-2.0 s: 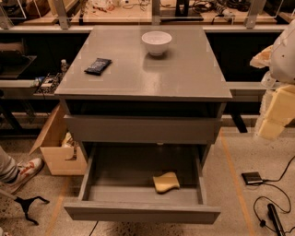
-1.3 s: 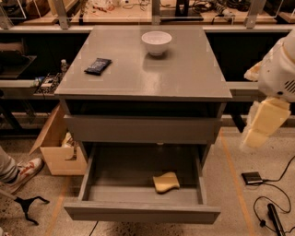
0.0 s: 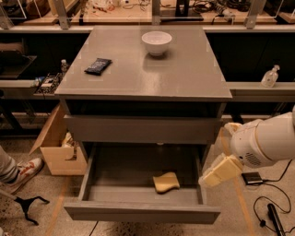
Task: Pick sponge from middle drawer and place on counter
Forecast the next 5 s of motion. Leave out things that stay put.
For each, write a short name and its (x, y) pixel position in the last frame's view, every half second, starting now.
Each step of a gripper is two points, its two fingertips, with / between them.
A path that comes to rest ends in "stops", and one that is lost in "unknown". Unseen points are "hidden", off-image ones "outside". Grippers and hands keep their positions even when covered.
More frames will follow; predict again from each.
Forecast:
robot gripper: (202, 184)/(226, 126) (198, 185)/(223, 130) (187, 188)/(213, 138) (179, 191)/(202, 146) (176, 195)/(195, 155) (173, 195)/(193, 156) (168, 195)/(188, 157) (162, 193)/(183, 156) (159, 192)/(179, 158) (159, 193)/(178, 161) (159, 195)/(177, 164)

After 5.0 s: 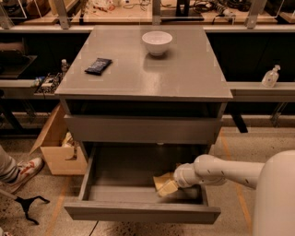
yellow sponge: (166, 182) (166, 182) (165, 183) (163, 184) (162, 180) (161, 176) (160, 171) (157, 172) (153, 168) (151, 162) (148, 155)
robot gripper: (159, 195)/(177, 164) (159, 195)/(177, 167) (161, 194)/(174, 173) (163, 190)/(171, 175) (162, 186)/(170, 171) (162, 182)/(169, 167) (163, 177)/(169, 161) (161, 177)/(166, 162) (158, 171)/(163, 155) (156, 164)/(160, 147) (154, 157)/(157, 139)

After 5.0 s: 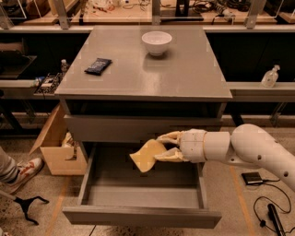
yellow sponge: (148, 155) (143, 132) (137, 109) (133, 91) (132, 83) (129, 75) (125, 66) (125, 65) (125, 65) (122, 67) (118, 70)
robot gripper: (154, 157)/(157, 139) (149, 131)/(151, 116) (144, 106)/(145, 93) (139, 87)/(140, 74) (136, 78)/(137, 66) (133, 69)/(133, 58) (129, 60)/(129, 49) (129, 59)/(128, 49) (129, 57)/(128, 48) (127, 60)/(126, 47) (127, 68)/(124, 43)

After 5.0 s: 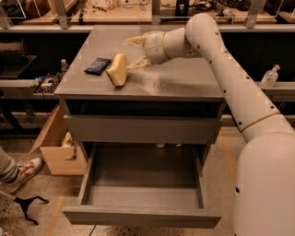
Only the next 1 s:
robot gripper: (127, 68)/(124, 43) (136, 84)/(127, 24) (138, 83)/(129, 23)

